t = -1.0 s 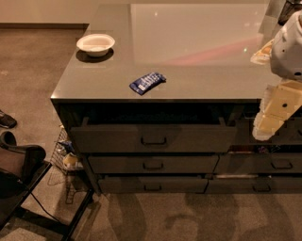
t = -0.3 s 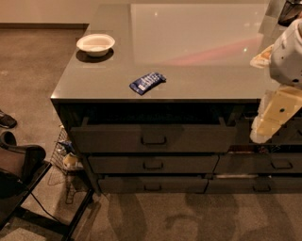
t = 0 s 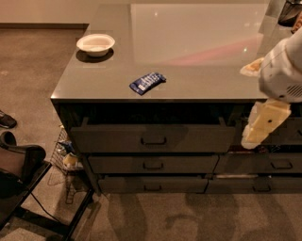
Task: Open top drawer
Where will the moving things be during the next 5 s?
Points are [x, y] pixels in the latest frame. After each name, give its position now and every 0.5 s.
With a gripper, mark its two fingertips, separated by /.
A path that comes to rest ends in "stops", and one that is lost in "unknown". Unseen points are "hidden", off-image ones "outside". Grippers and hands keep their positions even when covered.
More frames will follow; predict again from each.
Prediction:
gray drawer with metal handle: [153, 135] [153, 135] [153, 135] [153, 135] [153, 135] [153, 135] [153, 135] [153, 135] [153, 137] [154, 145] [154, 153]
robot gripper with tan fingers: [247, 145]/[242, 72] [234, 147]/[232, 77] [221, 149]/[222, 87] [212, 156]/[211, 94] [198, 164]/[194, 107] [193, 166]/[186, 113] [196, 163]/[190, 114] [198, 162]/[193, 118] [197, 158]/[194, 125] [201, 166]/[197, 130] [204, 174]/[201, 134]

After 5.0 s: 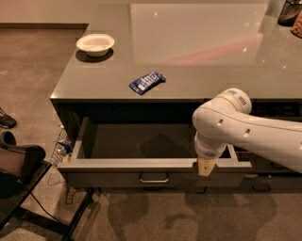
gray drawer with metal handle: [154, 153] [154, 151] [154, 149] [154, 151] [155, 156] [155, 156] [155, 156] [155, 156] [155, 157] [155, 166] [155, 172]
robot gripper with tan fingers: [204, 174]/[201, 134] [204, 169]/[201, 134] [204, 164]/[201, 133] [204, 165]/[202, 136] [205, 169]/[203, 145] [207, 160]/[205, 150] [206, 157]/[205, 152] [206, 160]/[205, 155] [208, 165]/[207, 161] [215, 184]/[213, 181] [217, 195]/[215, 192]

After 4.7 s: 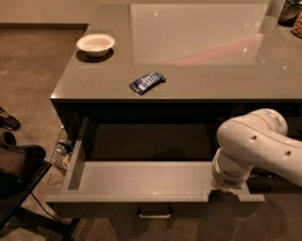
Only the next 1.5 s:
gray drawer with metal handle: [155, 169] [155, 174] [155, 178] [155, 181]
robot gripper with tan fingers: [217, 191]/[215, 187] [217, 198]/[215, 194] [217, 205]/[215, 201] [217, 209]/[215, 206]

